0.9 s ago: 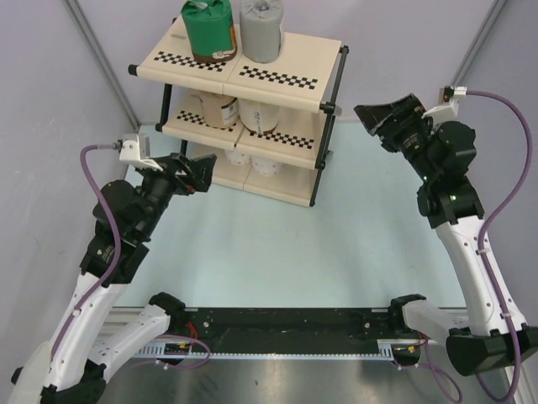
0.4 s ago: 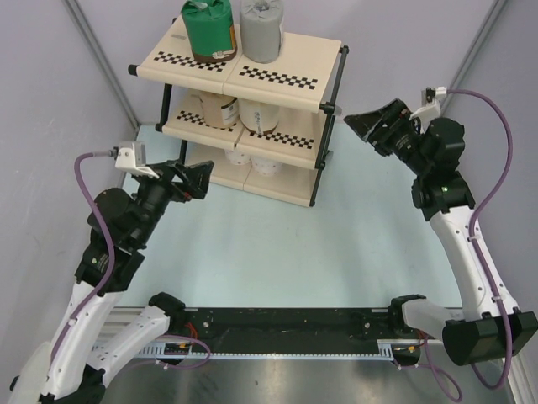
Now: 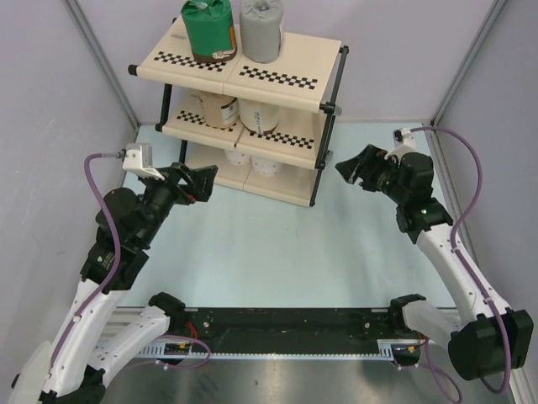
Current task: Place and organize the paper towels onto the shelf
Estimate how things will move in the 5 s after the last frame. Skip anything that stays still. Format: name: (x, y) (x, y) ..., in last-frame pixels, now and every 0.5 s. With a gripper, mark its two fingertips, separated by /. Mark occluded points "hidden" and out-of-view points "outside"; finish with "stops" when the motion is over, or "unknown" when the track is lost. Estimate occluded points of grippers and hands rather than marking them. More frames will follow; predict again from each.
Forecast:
beige three-tier shelf: (245, 112) (245, 112) (245, 112) (245, 112) (251, 115) (280, 136) (301, 154) (307, 157) stops
green-wrapped paper roll: (209, 29) (209, 29) (209, 29) (209, 29) (216, 31) (245, 44) (269, 61) (277, 68) stops
grey-wrapped paper roll: (261, 29) (261, 29) (261, 29) (261, 29) (269, 32) (300, 47) (327, 70) (335, 79) stops
tan-wrapped paper roll: (219, 108) (219, 108) (219, 108) (219, 108) (224, 110) (249, 127) (267, 143) (271, 146) stops
cream-wrapped paper roll: (259, 113) (259, 113) (259, 113) (259, 113) (265, 116) (291, 137) (308, 159) (312, 163) stops
white dotted paper roll: (238, 151) (238, 151) (238, 151) (238, 151) (242, 155) (267, 172) (281, 186) stops
white dotted paper roll: (267, 162) (267, 162) (267, 162) (267, 162) (271, 165) (296, 186) (307, 204) stops
robot's left gripper: (187, 165)/(215, 165) (185, 168)/(214, 168) (184, 169)/(213, 170) (182, 170)/(211, 171) (180, 171)/(209, 171) (180, 173)/(209, 172) (184, 178)/(212, 177) (189, 182)/(217, 182) (190, 183)/(218, 182) (187, 186)/(214, 186) (185, 190)/(211, 189)
robot's right gripper: (338, 165)/(356, 170) (323, 152)/(338, 154) (320, 134)/(333, 136) (318, 126)/(324, 127) (324, 130)/(329, 131) (352, 159)/(358, 160) (374, 192)/(380, 194) (376, 204)/(395, 213) (430, 208)/(450, 225) (463, 105)/(463, 105) (402, 36)/(402, 36)

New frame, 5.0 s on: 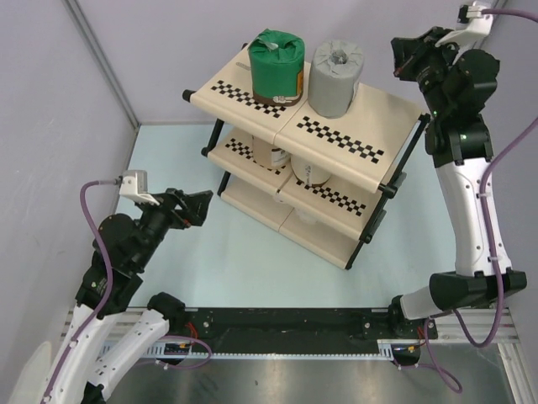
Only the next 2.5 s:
grey-wrapped paper roll: (335, 79) (334, 79) (327, 82) (323, 85) stops
robot's left gripper: (184, 190)/(211, 190) (181, 190)/(208, 190) (182, 191)/(208, 191) (181, 192)/(208, 192) (180, 193)/(208, 192) (174, 207)/(201, 203)
robot's right gripper: (396, 39)/(396, 39) (367, 59)/(367, 59) (342, 82)/(342, 82) (365, 81)/(366, 81) (436, 121)/(470, 133) (428, 211)/(457, 225)

